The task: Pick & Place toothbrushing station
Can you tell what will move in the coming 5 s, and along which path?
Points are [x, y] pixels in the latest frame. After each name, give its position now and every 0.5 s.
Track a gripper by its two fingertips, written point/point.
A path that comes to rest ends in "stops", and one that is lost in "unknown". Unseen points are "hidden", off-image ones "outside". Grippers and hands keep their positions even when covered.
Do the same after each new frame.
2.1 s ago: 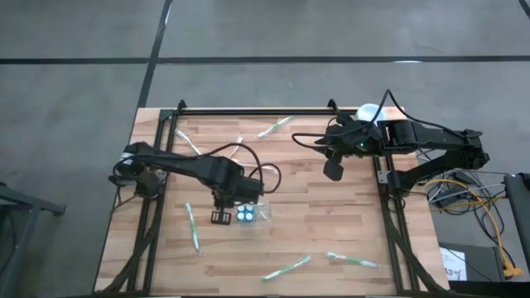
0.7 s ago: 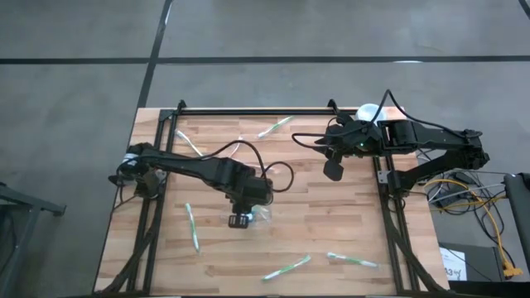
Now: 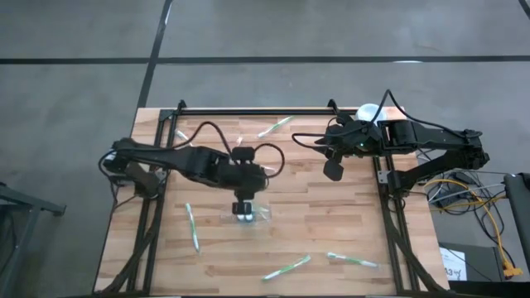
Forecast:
robot's left gripper: [258, 178]/[258, 188] [248, 154]/[250, 164] [222, 136]/[228, 143] [200, 123]/[207, 127] [187, 112]/[195, 112] [182, 120]/[190, 116] [177, 128]/[183, 123] [176, 129]/[183, 124] [176, 131]/[182, 126] [179, 139]/[184, 134] [180, 136]/[185, 132]

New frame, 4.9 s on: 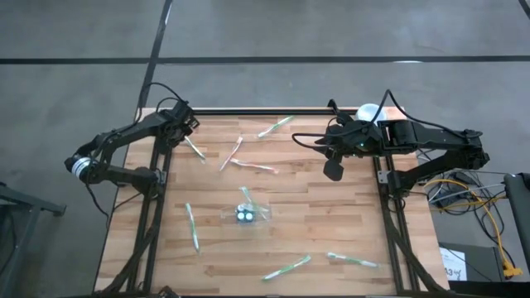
green and white toothbrush: [191, 146] [191, 146] [191, 146] [191, 146] [191, 146] [190, 147] [193, 147] [196, 136] [203, 123] [212, 117] [220, 131]
robot's left gripper: [179, 138]/[185, 133] [180, 136]/[185, 131] [178, 136]/[184, 131] [181, 138]/[186, 133] [183, 141]/[188, 137] [185, 141]/[186, 140] [188, 139]/[188, 138] [191, 130]/[191, 130] [198, 114]/[199, 113] [210, 105]/[211, 105] [221, 125]/[221, 126]

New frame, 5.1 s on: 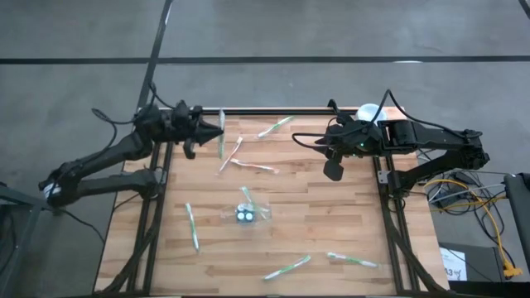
green and white toothbrush: [222, 135] [242, 150] [258, 169] [263, 185] [267, 190] [266, 194] stops
robot's left gripper: [223, 128]/[222, 129] [243, 144]/[243, 145] [259, 165]/[258, 167] [265, 182]/[264, 183] [269, 188]/[269, 189] [272, 188]/[271, 190] [273, 192]/[272, 193] [274, 193]/[273, 194] [275, 190]/[275, 192] [275, 187]/[274, 189] [276, 186]/[276, 187]

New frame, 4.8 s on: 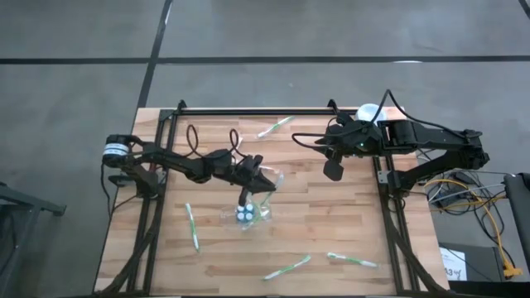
green and white toothbrush: [254, 204] [254, 205] [253, 205] [253, 202] [251, 195] [249, 192] stops
green and white toothbrush: [271, 193] [269, 195] [268, 196] [267, 191] [264, 182] [257, 176] [250, 170] [248, 170] [249, 174] [251, 178] [251, 179]
clear holder with toothpaste tubes: [246, 215] [246, 215] [246, 215] [246, 212] [246, 206] [244, 204] stops
robot's left gripper: [276, 186]/[276, 188] [274, 191]/[273, 193] [272, 192]/[272, 193] [273, 184]/[273, 185] [269, 174]/[269, 175] [258, 164]/[257, 165] [247, 161]/[247, 162] [247, 162]/[247, 163] [250, 172]/[250, 173] stops

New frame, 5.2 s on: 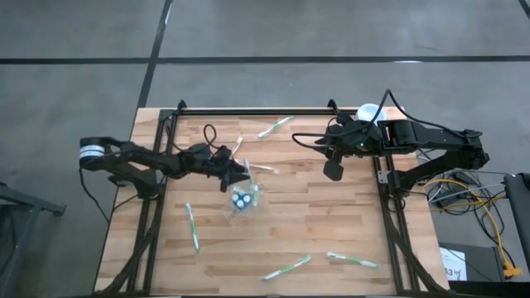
robot's left gripper: [249, 171]/[250, 177] [247, 164]/[247, 170] [245, 164]/[245, 170] [231, 155]/[233, 159] [206, 165]/[212, 164] [186, 189]/[196, 187] [185, 209]/[194, 204] [183, 208]/[191, 203] [186, 208]/[194, 204] [191, 207]/[195, 205] [194, 206]/[196, 205]

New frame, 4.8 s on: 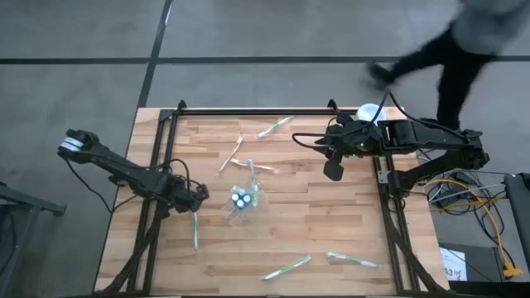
green and white toothbrush: [195, 227] [203, 217] [207, 195] [210, 173] [218, 169] [226, 169] [234, 170] [238, 172] [244, 176] [249, 181] [251, 184]
robot's left gripper: [193, 207]/[194, 206] [200, 200]/[201, 200] [205, 176]/[206, 176] [212, 154]/[214, 154] [221, 153]/[222, 155] [228, 155]/[229, 157] [231, 158]/[231, 160] [231, 160]/[231, 161] [241, 163]/[241, 164] [248, 168]/[248, 170] [249, 171]/[249, 173]

